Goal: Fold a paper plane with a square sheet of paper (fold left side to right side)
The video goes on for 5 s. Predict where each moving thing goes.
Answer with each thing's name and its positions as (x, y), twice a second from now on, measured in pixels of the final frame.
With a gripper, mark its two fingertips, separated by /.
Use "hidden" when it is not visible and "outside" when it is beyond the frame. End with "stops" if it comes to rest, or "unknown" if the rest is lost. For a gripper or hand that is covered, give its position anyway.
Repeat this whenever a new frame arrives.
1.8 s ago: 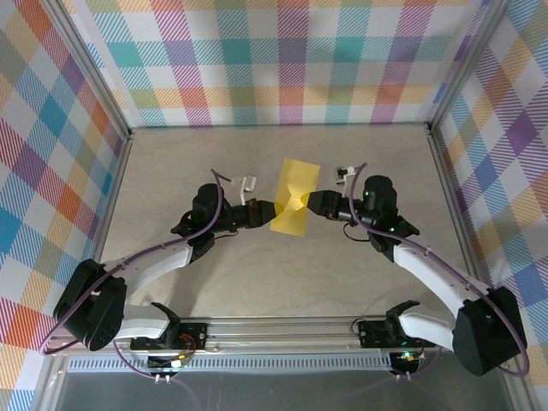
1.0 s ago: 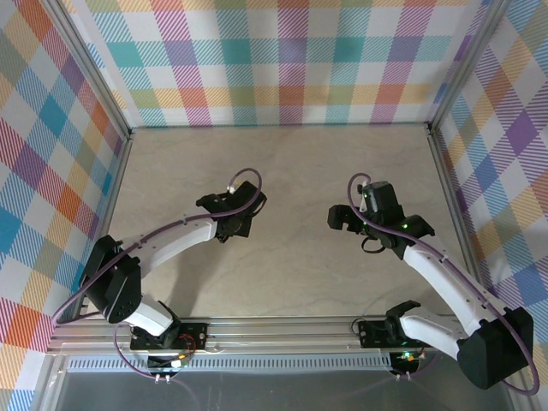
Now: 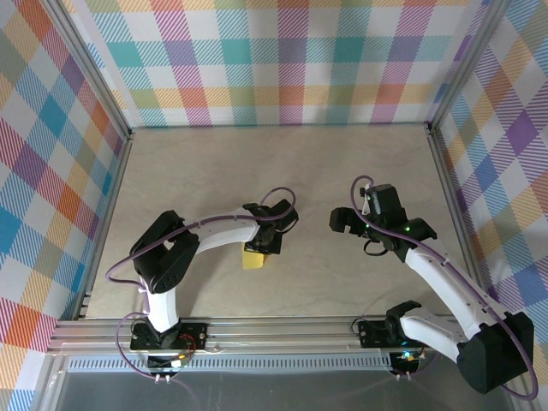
yellow paper sheet: (253, 240) (269, 240) (269, 240) (270, 241) (270, 241) (270, 241) (271, 241) (271, 238) (271, 235) (271, 238) (273, 240)
robot's left gripper: (264, 247)/(265, 247) (275, 249)/(285, 250) (270, 232)/(285, 232) (246, 235)/(260, 231) (246, 236)/(259, 231) (251, 245)/(261, 241) (252, 246)/(261, 243) (259, 242)/(265, 239) (259, 238)/(267, 234) (259, 238)/(264, 236) (260, 241)/(261, 241)
robot's right gripper: (337, 219)/(367, 222) (333, 222)/(361, 225) (322, 223)/(346, 229) (297, 237)/(308, 242) (283, 242)/(286, 243) (285, 245)/(286, 245) (285, 245)/(286, 245) (285, 245)/(286, 246) (285, 245)/(286, 246) (285, 245)/(286, 246) (290, 238)/(297, 238)

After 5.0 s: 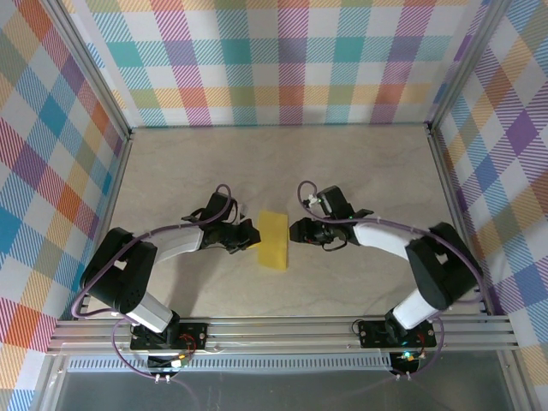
robot's right gripper: (290, 238)/(298, 238) (274, 275)/(289, 261) (266, 277)/(280, 258) (271, 267)/(274, 263) (275, 265)/(275, 264) (276, 268)/(277, 268) (276, 269)/(276, 269) (279, 266)/(279, 266) (283, 265)/(283, 265) stops

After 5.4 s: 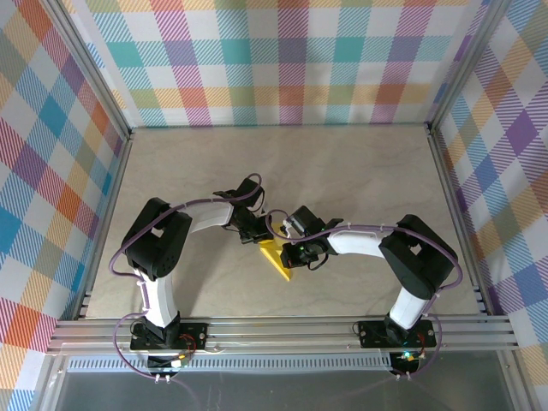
robot's left gripper: (271, 241)/(271, 241) (265, 228)/(266, 228) (266, 245)/(268, 245) (275, 248)/(277, 248) (275, 251)/(276, 251) stops
robot's right gripper: (286, 263)/(286, 263) (286, 263)/(286, 263) (285, 264)/(286, 264) (285, 264)/(286, 264) (285, 264)/(286, 264) (285, 263)/(287, 263) (292, 257)/(296, 257) (279, 270)/(279, 270) (280, 273)/(280, 273) stops

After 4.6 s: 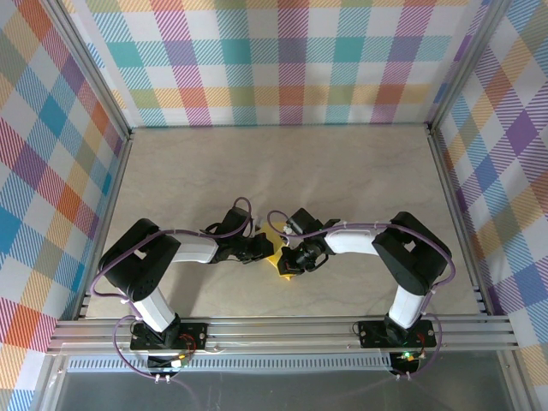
robot's right gripper: (281, 275)/(281, 275) (283, 277)/(283, 277) (291, 279)/(291, 279) (284, 273)/(284, 273) (286, 275)/(287, 275) stops

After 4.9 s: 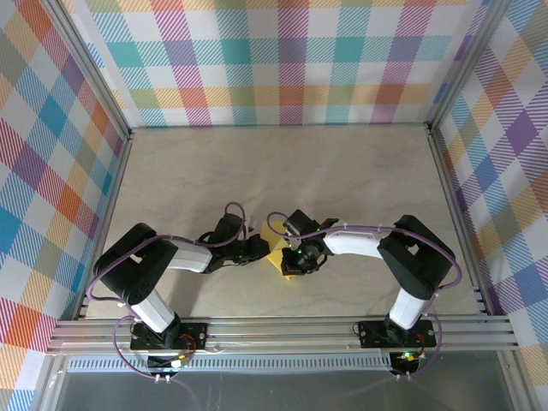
robot's left gripper: (268, 249)/(269, 249) (259, 240)/(260, 240) (262, 244)/(263, 244) (271, 253)/(271, 253) stops
robot's right gripper: (288, 274)/(289, 274) (289, 274)/(289, 274) (289, 274)/(289, 274) (289, 274)/(289, 274) (289, 274)/(289, 274) (288, 274)/(289, 274) (283, 268)/(283, 268) (273, 261)/(273, 261) (274, 263)/(274, 263) (280, 267)/(280, 267) (297, 279)/(298, 279)

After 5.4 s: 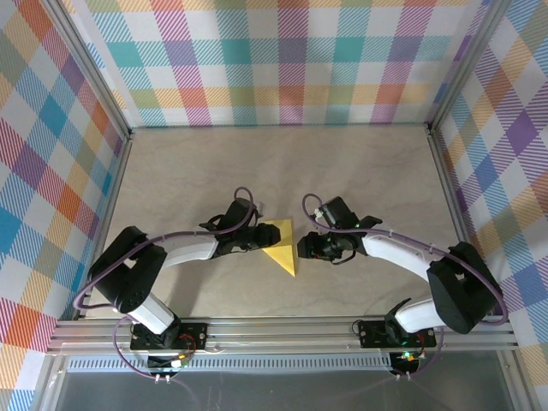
robot's left gripper: (270, 238)/(278, 236) (246, 226)/(259, 223) (244, 226)/(256, 221) (259, 225)/(269, 220) (271, 227)/(271, 226) (272, 229)/(272, 228) (272, 224)/(272, 224) (272, 223)/(272, 223) (271, 223)/(272, 223) (253, 214)/(259, 210) (243, 225)/(250, 221)
robot's right gripper: (300, 255)/(309, 255) (285, 250)/(294, 248) (287, 246)/(288, 246) (292, 244)/(292, 244) (293, 243)/(294, 243) (300, 239)/(313, 237) (281, 265)/(293, 258) (282, 260)/(291, 255) (286, 258)/(288, 256) (289, 263)/(290, 262) (290, 262)/(291, 262)

